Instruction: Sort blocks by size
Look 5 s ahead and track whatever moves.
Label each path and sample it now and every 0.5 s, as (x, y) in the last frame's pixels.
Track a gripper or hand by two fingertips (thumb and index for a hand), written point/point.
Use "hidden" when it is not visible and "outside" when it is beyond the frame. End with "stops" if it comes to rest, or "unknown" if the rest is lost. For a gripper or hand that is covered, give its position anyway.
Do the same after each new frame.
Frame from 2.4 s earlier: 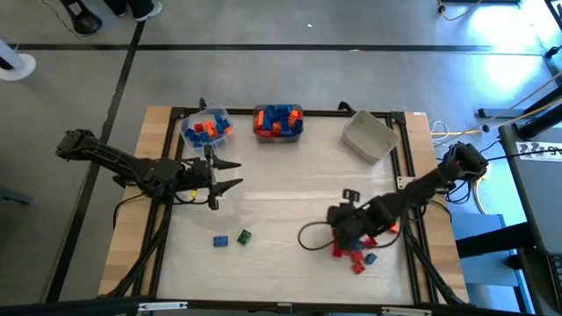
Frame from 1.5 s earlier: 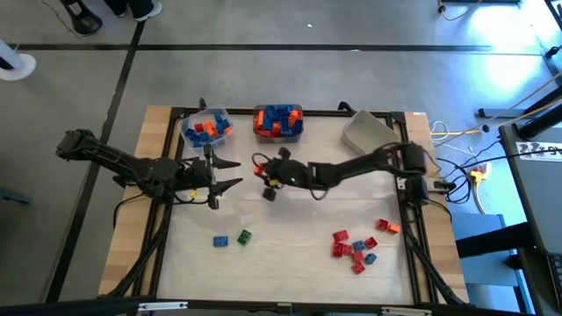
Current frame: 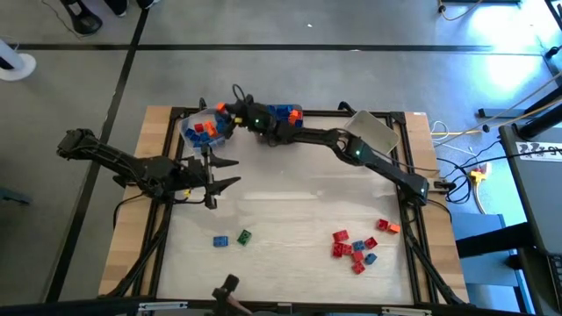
orange block: (221, 107) (224, 117) (227, 127) stops
robot's left gripper: (239, 164)/(241, 177) (239, 163)/(240, 177) (239, 164)/(241, 177) (239, 164)/(241, 178) (242, 167)/(243, 181) (257, 178)/(258, 191) stops
robot's right gripper: (217, 110)/(221, 105) (217, 112)/(224, 104) (215, 111)/(223, 101) (243, 96)/(250, 83) (297, 148)/(302, 132) (325, 199)/(330, 183) (362, 218)/(369, 205) (367, 241)/(377, 231) (367, 245)/(377, 236) stops

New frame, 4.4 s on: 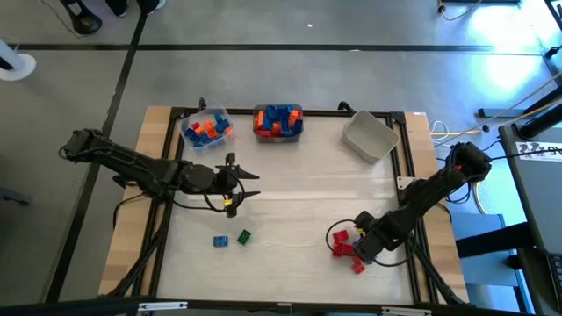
red block: hidden hidden hidden hidden (302, 195) (262, 159) (228, 129) (217, 119) (213, 129) stops
robot's left gripper: (259, 178)/(260, 191) (260, 178)/(260, 191) (260, 178)/(260, 191) (254, 180)/(254, 193) (238, 191)/(235, 206) (237, 190)/(234, 206) (237, 190)/(235, 205) (237, 190)/(235, 205) (237, 190)/(235, 205) (238, 190)/(235, 205) (244, 191)/(242, 206)
robot's right gripper: (365, 246)/(375, 238) (366, 246)/(375, 238) (368, 245)/(373, 240) (356, 240)/(361, 233) (292, 194)/(295, 186) (249, 153)/(252, 146) (223, 130)/(227, 124) (213, 119)/(217, 114) (214, 121)/(220, 112) (217, 111)/(224, 99) (260, 121)/(267, 105)

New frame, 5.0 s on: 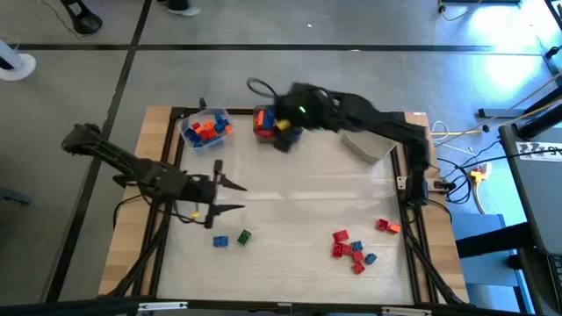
red block: (347, 249) (347, 249) hidden hidden hidden hidden hidden hidden hidden hidden (248, 157)
robot's left gripper: (246, 191)/(244, 205) (262, 177)/(263, 190) (262, 175)/(263, 187) (262, 175)/(263, 187) (261, 175)/(262, 187) (261, 175)/(262, 187) (261, 175)/(262, 187) (259, 174)/(259, 187) (244, 183)/(242, 197) stops
robot's right gripper: (264, 124)/(271, 108) (314, 193)/(320, 174) (336, 238)/(343, 221) (349, 255)/(353, 239) (350, 259)/(353, 243) (345, 259)/(348, 244) (345, 255)/(347, 247) (349, 254)/(350, 246) (322, 236)/(323, 227) (278, 193)/(280, 185) (243, 163)/(246, 155)

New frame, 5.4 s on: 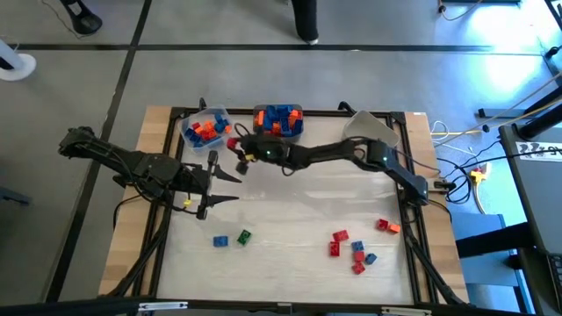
red block: (232, 143) (214, 127) (222, 124) hidden (222, 133) stops
robot's left gripper: (241, 183)/(239, 197) (242, 183)/(239, 197) (242, 183)/(239, 197) (242, 183)/(239, 197) (241, 184)/(239, 198) (241, 184)/(239, 198) (244, 186)/(242, 200) (265, 192)/(264, 205) (273, 196)/(272, 209) stops
robot's right gripper: (229, 147)/(232, 140) (211, 129)/(215, 123) (216, 118)/(222, 112) (217, 125)/(225, 115) (234, 109)/(240, 98) (283, 146)/(287, 133) (311, 209)/(314, 195) (350, 238)/(357, 226) (362, 242)/(372, 235) (353, 249)/(367, 240) (350, 248)/(364, 240)

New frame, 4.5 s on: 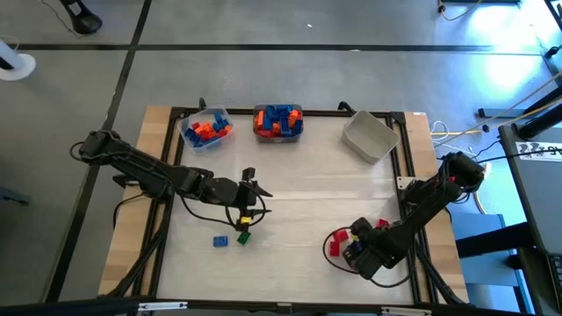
blue block: (357, 246) hidden hidden hidden hidden (254, 162) hidden (205, 122) (207, 123) hidden (215, 126)
human hand: outside outside outside outside outside outside outside outside outside (229, 301)/(224, 309) (242, 305)/(237, 311)
robot's left gripper: (272, 197)/(271, 210) (273, 196)/(271, 210) (273, 196)/(271, 210) (272, 196)/(270, 209) (252, 185)/(249, 199) (243, 168)/(241, 183) (241, 146)/(242, 161) (241, 140)/(243, 154) (244, 142)/(246, 156) (244, 141)/(246, 155) (236, 136)/(239, 151)
robot's right gripper: (353, 249)/(367, 240) (350, 248)/(364, 240) (354, 246)/(362, 242) (355, 245)/(361, 241) (324, 216)/(330, 209) (264, 170)/(269, 163) (227, 147)/(230, 141) (214, 125)/(218, 120) (216, 118)/(220, 114) (213, 120)/(222, 111) (220, 101)/(228, 90)

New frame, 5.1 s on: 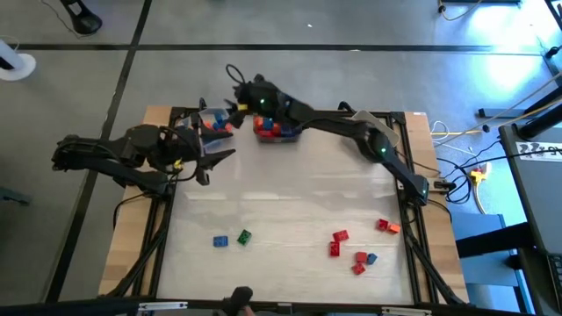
robot's left gripper: (234, 136)/(236, 150) (236, 145)/(238, 159) (252, 172)/(253, 185) (264, 195)/(263, 208) (258, 195)/(258, 207) (258, 197)/(258, 209) (258, 196)/(258, 208) (258, 196)/(258, 208) (258, 196)/(258, 208) (258, 196)/(258, 208) (259, 187)/(259, 199)
robot's right gripper: (225, 99)/(233, 88) (276, 122)/(280, 108) (312, 173)/(315, 158) (347, 198)/(352, 185) (352, 217)/(358, 204) (367, 249)/(373, 238) (368, 264)/(375, 254) (367, 263)/(374, 253) (369, 261)/(374, 254) (371, 259)/(375, 252) (322, 219)/(325, 211)

